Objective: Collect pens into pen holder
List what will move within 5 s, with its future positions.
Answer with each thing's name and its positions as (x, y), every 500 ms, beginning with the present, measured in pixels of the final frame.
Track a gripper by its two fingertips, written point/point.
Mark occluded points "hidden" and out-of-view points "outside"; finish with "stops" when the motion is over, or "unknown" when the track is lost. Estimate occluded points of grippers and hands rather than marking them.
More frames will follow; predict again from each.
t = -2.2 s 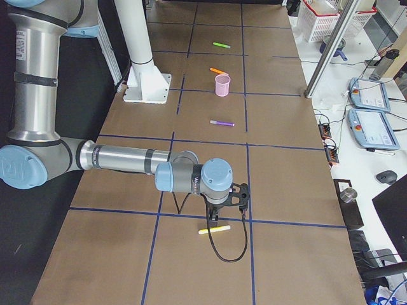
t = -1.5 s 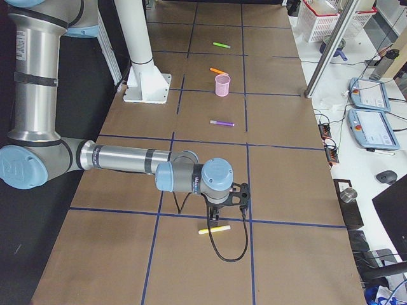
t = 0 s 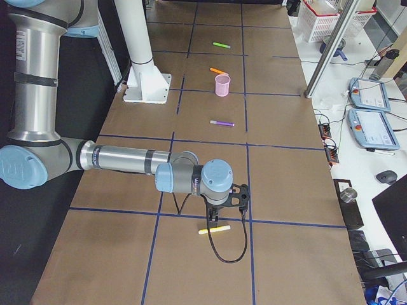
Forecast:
robot's left gripper: outside/(230, 4) (236, 11)/(232, 15) (241, 19)/(236, 23) (238, 27)/(232, 31) (239, 22)/(232, 28) (236, 28)/(230, 33) (232, 35)/(227, 42) (230, 39)/(227, 45) (228, 43)/(224, 49) stops

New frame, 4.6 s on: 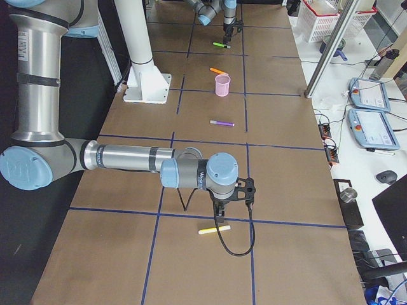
green pen: (221, 45) (221, 45) (221, 45) (224, 44) (229, 42) (234, 41) (242, 40) (243, 44) (238, 52) (232, 59) (230, 65)
robot's left gripper: (227, 44)/(223, 50) (226, 45)/(223, 50) (225, 47)/(223, 50) (224, 48)/(224, 50) (225, 48)/(224, 49) (235, 44)/(234, 45) (248, 42)/(246, 43) (250, 45)/(248, 46) (242, 51)/(240, 51) (234, 58)/(232, 58) (231, 63)/(229, 64)

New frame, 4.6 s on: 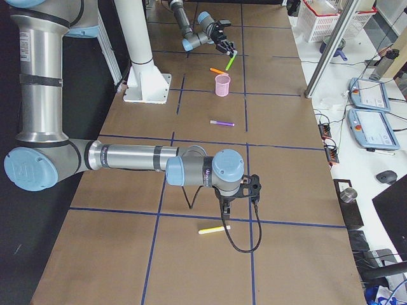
green pen: (231, 60) (230, 66) (228, 71) (227, 74) hidden hidden hidden hidden hidden hidden hidden
robot's left gripper: (234, 59)/(232, 59) (231, 64)/(229, 64) (230, 68)/(228, 69) (230, 70)/(226, 71) (232, 68)/(221, 70) (234, 65)/(224, 69) (240, 60)/(231, 64) (240, 54)/(232, 59) (240, 48)/(233, 52) stops
robot's right gripper: (226, 190)/(225, 213) (226, 191)/(225, 214) (226, 191)/(225, 214) (226, 191)/(225, 214) (225, 192)/(225, 215) (225, 193)/(225, 216) (223, 203)/(227, 225) (221, 207)/(226, 228) (223, 217)/(228, 238) stops

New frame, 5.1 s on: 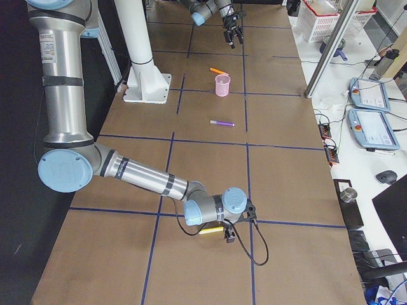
yellow pen: (214, 229) (214, 229) (214, 229) (214, 229) (214, 229) (215, 228) (220, 223) (231, 198) (247, 158) (259, 121) (252, 92)
robot's left gripper: (240, 47)/(232, 51) (240, 47)/(232, 51) (239, 47)/(232, 51) (239, 47)/(232, 51) (239, 47)/(232, 51) (239, 47)/(232, 51) (239, 47)/(232, 51) (237, 49)/(230, 53) (235, 51)/(228, 56) (234, 53)/(227, 59) (234, 55)/(227, 60)
robot's right gripper: (221, 216)/(227, 236) (221, 218)/(227, 237) (222, 219)/(226, 236) (222, 221)/(226, 234) (222, 222)/(226, 234) (223, 223)/(225, 232) (225, 222)/(226, 226) (240, 197)/(241, 201) (256, 155)/(258, 159) (269, 112)/(270, 115) (261, 78)/(263, 81)

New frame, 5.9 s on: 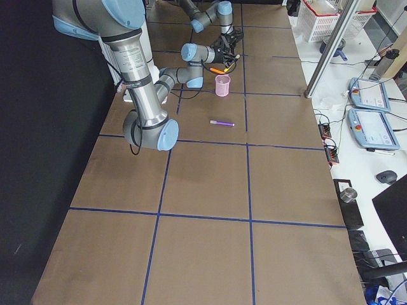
yellow pen: (232, 64) (229, 69) (226, 74) (225, 80) hidden hidden hidden hidden hidden hidden hidden
robot's left gripper: (231, 58)/(224, 64) (230, 58)/(224, 64) (230, 58)/(223, 64) (230, 58)/(223, 64) (230, 58)/(223, 64) (228, 62)/(221, 68) (226, 67)/(220, 74) (225, 69)/(219, 76) (225, 70)/(219, 77) stops
robot's right gripper: (236, 58)/(237, 60) (231, 63)/(232, 65) (229, 69)/(230, 71) (226, 66)/(231, 74) (228, 61)/(233, 73) (234, 74)/(237, 86) (236, 85)/(236, 98) (238, 90)/(237, 102) stops

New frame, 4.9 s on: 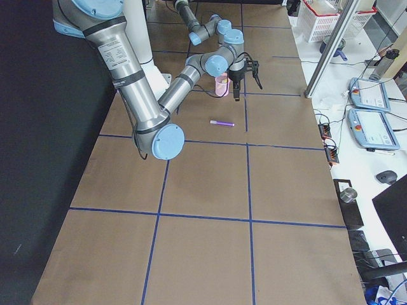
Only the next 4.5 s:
robot's left gripper: (224, 72)/(219, 77) (223, 73)/(219, 78) (222, 75)/(220, 78) (222, 74)/(221, 75) (236, 65)/(235, 67) (244, 58)/(243, 59) (238, 60)/(236, 61) (231, 62)/(229, 63) (229, 69)/(227, 69) (226, 73)/(224, 74)
robot's right gripper: (238, 88)/(237, 101) (238, 88)/(237, 101) (238, 88)/(237, 100) (238, 88)/(238, 101) (237, 90)/(236, 102) (235, 93)/(235, 105) stops

